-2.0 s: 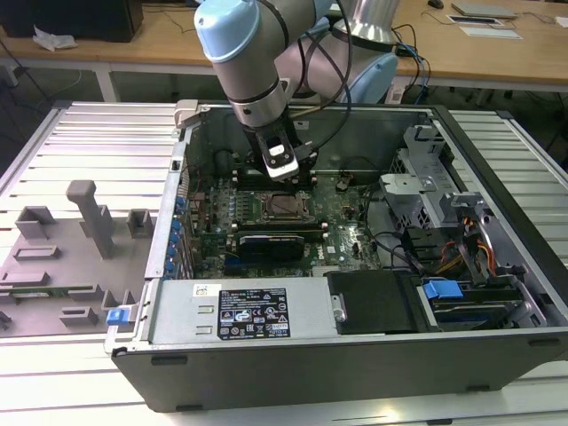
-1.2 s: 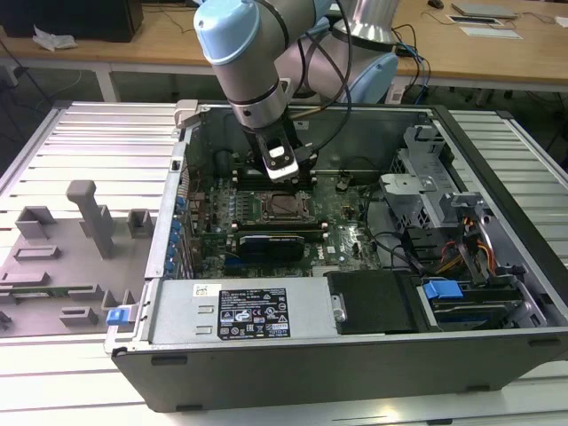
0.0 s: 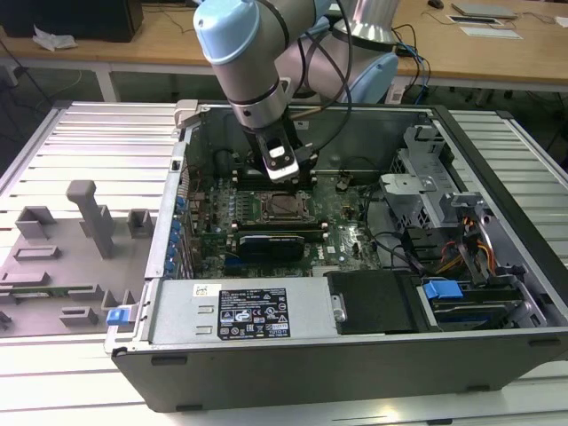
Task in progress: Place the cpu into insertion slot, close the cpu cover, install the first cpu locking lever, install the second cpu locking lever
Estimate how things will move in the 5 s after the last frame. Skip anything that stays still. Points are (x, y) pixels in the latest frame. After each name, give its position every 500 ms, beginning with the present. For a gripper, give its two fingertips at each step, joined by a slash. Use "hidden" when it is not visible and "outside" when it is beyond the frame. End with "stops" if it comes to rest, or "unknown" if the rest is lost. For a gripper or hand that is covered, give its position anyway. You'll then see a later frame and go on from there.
gripper: (293, 190)/(293, 190) (293, 190)/(293, 190) (294, 189)/(293, 189) (294, 186)/(294, 186) (294, 184)/(294, 184) (293, 185)/(293, 185) (285, 187)/(285, 187) (283, 187)/(282, 187) (283, 188)/(282, 188) (283, 183)/(283, 183) (284, 178)/(284, 178)

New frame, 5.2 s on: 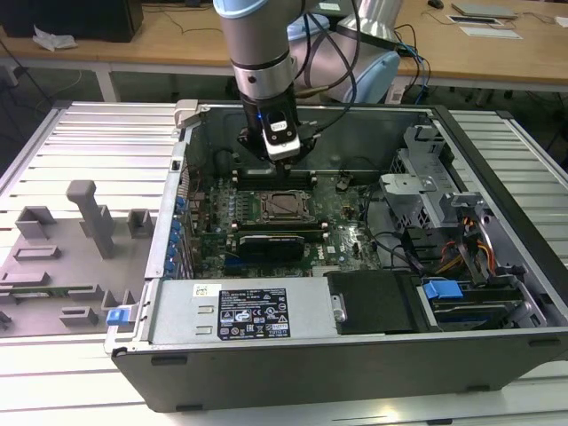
gripper: (284, 178)/(284, 178) (279, 178)/(279, 178) (275, 179)/(275, 179) (277, 179)/(277, 179) (284, 178)/(284, 178) (286, 180)/(286, 180) (286, 183)/(286, 183) (286, 186)/(286, 186) (286, 190)/(285, 190) stops

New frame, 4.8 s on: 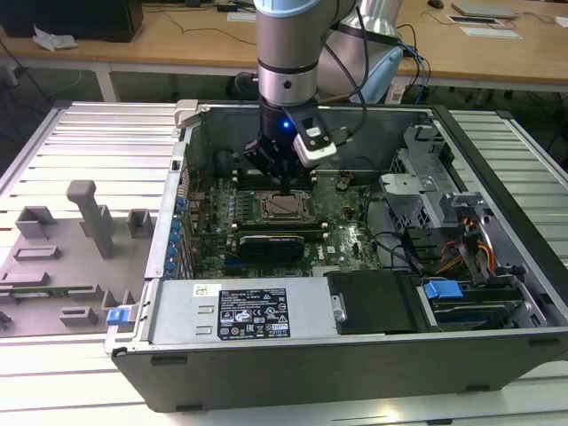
gripper: (285, 194)/(285, 193) (285, 197)/(285, 197) (286, 198)/(285, 198) (286, 196)/(285, 196) (286, 196)/(285, 196) (286, 196)/(285, 196) (286, 196)/(285, 196) (286, 197)/(285, 197) (286, 202)/(286, 202) (287, 203)/(287, 203) (287, 207)/(287, 207)

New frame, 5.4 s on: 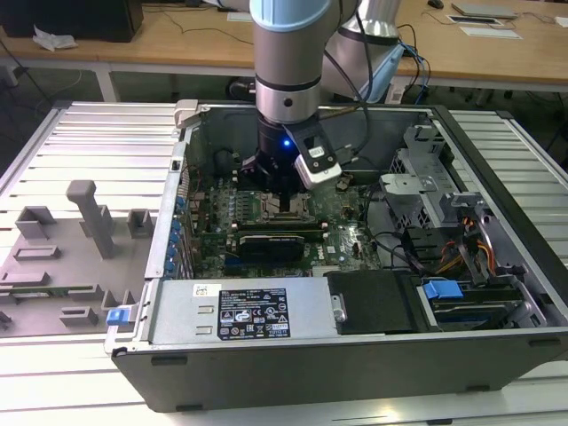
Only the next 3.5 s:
gripper: (285, 209)/(285, 209) (281, 212)/(281, 212) (281, 213)/(280, 213) (278, 215)/(277, 215) (275, 217)/(275, 217) (268, 217)/(267, 217) (264, 218)/(264, 218) (262, 218)/(262, 218)

